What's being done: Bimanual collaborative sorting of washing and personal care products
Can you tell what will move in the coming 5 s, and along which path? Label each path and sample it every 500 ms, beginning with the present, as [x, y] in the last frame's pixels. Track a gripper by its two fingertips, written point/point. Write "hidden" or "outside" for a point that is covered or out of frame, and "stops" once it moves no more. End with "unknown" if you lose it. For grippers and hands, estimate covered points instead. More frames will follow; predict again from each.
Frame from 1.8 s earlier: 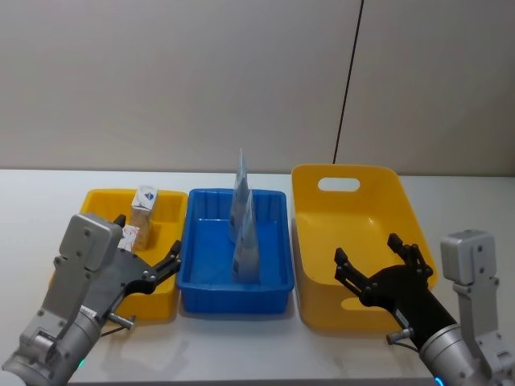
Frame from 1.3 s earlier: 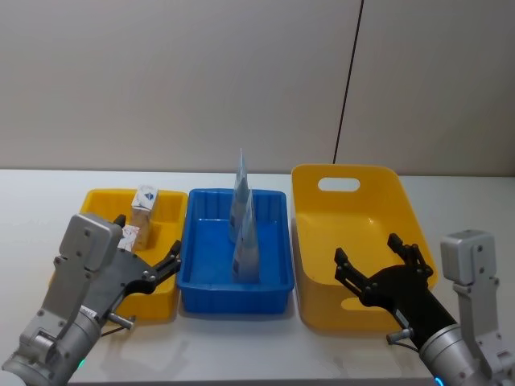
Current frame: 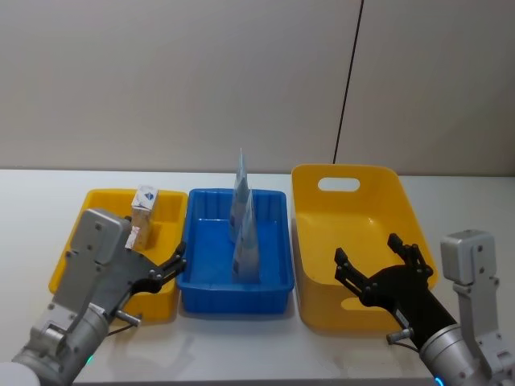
white and pink soap box: [121, 250] hidden [121, 250] [121, 250] [121, 250] [121, 250] [121, 250] [121, 250] [118, 251] [116, 249] [119, 236]
robot's left gripper: [130, 221]/[182, 246] [131, 235]/[182, 256] [120, 252]/[171, 270] [114, 258]/[164, 275] [101, 258]/[150, 274] [93, 254]/[141, 270] [88, 249]/[135, 263] [91, 242]/[136, 256] [102, 241]/[133, 250] [109, 241]/[126, 246] [111, 223]/[128, 231]

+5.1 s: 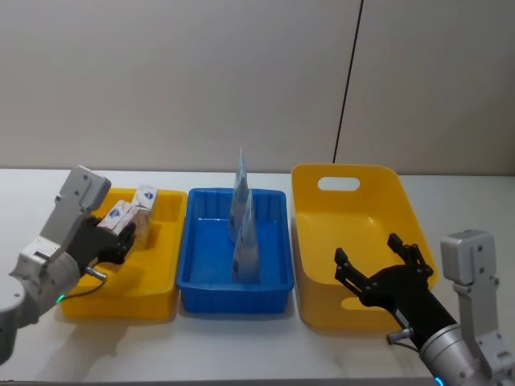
white and pink soap box: [120, 233] [128, 224] [141, 226] [162, 234] [191, 246] [216, 265] [220, 278] [220, 285] stops
robot's left gripper: [113, 219]/[130, 227] [124, 203]/[140, 215] [137, 204]/[150, 220] [161, 212]/[170, 231] [194, 223]/[199, 244] [222, 241]/[223, 262] [228, 255]/[227, 276] [228, 261]/[226, 282] stops
robot's right gripper: [337, 252]/[389, 236] [337, 252]/[389, 236] [337, 252]/[389, 236] [337, 252]/[389, 236] [337, 252]/[389, 236] [337, 252]/[389, 236] [337, 252]/[389, 236] [337, 252]/[389, 236] [326, 254]/[374, 235] [308, 262]/[348, 236] [299, 272]/[328, 239]

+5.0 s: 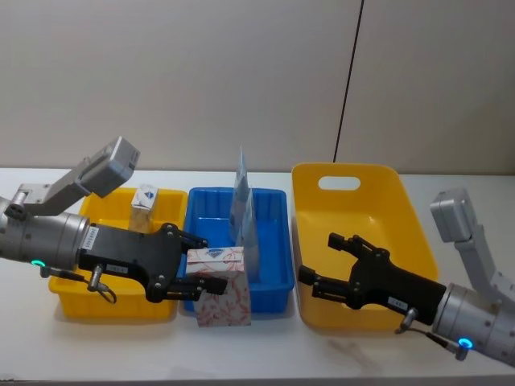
white and pink soap box: [220, 286] [220, 286] [220, 286] [220, 286] [220, 286] [220, 286] [220, 286] [220, 282] [221, 276] [237, 275] [273, 271]
robot's left gripper: [227, 264]/[225, 285] [227, 264]/[225, 285] [227, 264]/[225, 285] [227, 264]/[225, 285] [227, 264]/[225, 285] [227, 264]/[225, 285] [227, 264]/[225, 285] [227, 263]/[225, 285] [229, 258]/[226, 291] [229, 248]/[223, 303] [228, 248]/[223, 303]
robot's right gripper: [299, 272]/[328, 239] [306, 285]/[321, 245] [312, 303]/[313, 257] [305, 316]/[300, 265] [283, 323]/[278, 269] [253, 328]/[250, 273] [222, 329]/[224, 276] [204, 309]/[207, 280] [204, 298]/[207, 278] [219, 297]/[221, 276] [257, 297]/[259, 277]

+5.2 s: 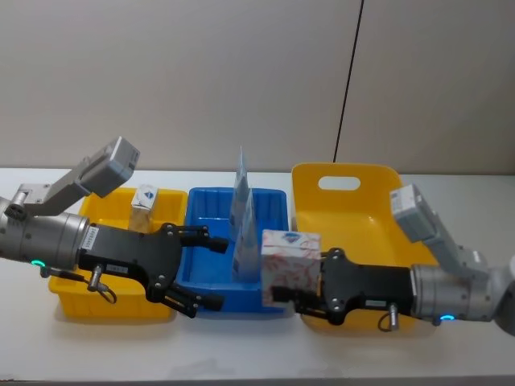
white and pink soap box: [291, 268] [322, 235] [341, 205] [351, 187] [357, 180] [362, 174] [364, 180] [350, 212] [338, 232] [335, 243] [333, 254]
robot's right gripper: [272, 290]/[274, 270] [305, 254]/[311, 237] [324, 219]/[333, 206] [334, 197]/[346, 188] [342, 187]/[356, 181] [348, 184]/[364, 180] [354, 182]/[371, 181] [341, 177]/[374, 178] [326, 171]/[369, 172] [311, 165]/[356, 164] [297, 174]/[341, 167]

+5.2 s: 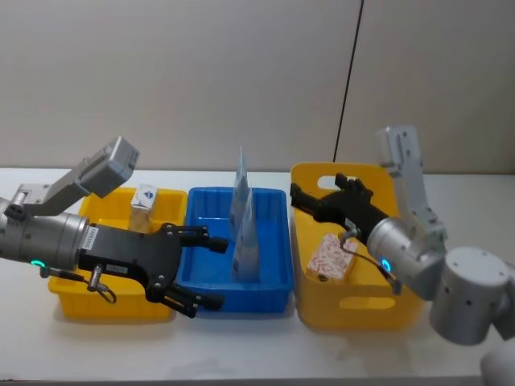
robot's right gripper: [292, 187]/[336, 176] [284, 222]/[328, 205] [284, 236]/[330, 218] [274, 243]/[319, 223] [253, 243]/[297, 223] [234, 241]/[276, 220] [224, 236]/[266, 215] [223, 226]/[263, 208] [231, 219]/[253, 210] [247, 216]/[249, 215] [254, 207]/[255, 206]

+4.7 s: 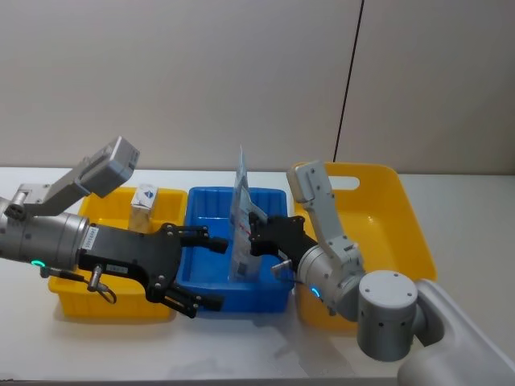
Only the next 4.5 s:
light blue refill pouch: [247, 239] [248, 219] [251, 178] [275, 142] [315, 128] [331, 142] [334, 161] [332, 178] [324, 206] [310, 243]
robot's right gripper: [251, 214]/[252, 214] [254, 195]/[256, 195] [261, 144]/[263, 144] [290, 105]/[291, 105] [333, 100]/[335, 99] [354, 112]/[355, 112] [342, 138]/[344, 138] [337, 148]/[346, 147] [323, 139]/[353, 134] [304, 137]/[349, 126]

